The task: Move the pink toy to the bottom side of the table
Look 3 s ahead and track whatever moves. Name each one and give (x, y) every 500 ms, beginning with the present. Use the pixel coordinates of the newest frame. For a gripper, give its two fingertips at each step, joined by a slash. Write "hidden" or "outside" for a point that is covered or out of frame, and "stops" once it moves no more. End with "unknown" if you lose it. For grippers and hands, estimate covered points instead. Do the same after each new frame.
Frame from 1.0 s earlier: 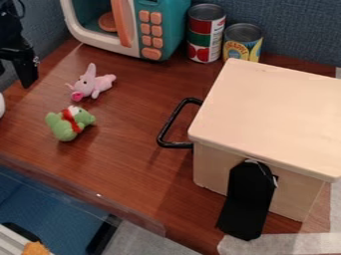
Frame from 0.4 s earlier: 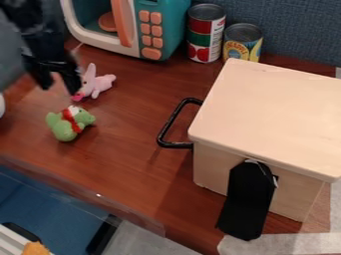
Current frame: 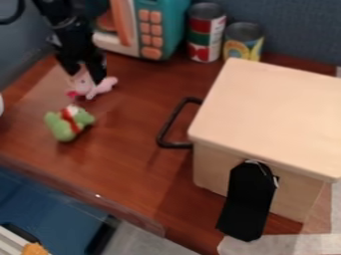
pink plush toy: (91, 85) (90, 87) (90, 93) (95, 109) (102, 145) (91, 147) (41, 153)
black robot gripper: (73, 74)/(97, 84) (73, 86)/(98, 98) (75, 94)/(94, 105) (79, 108)/(99, 121) (85, 142)/(109, 156) (70, 143)/(102, 156) (35, 126)/(70, 140)

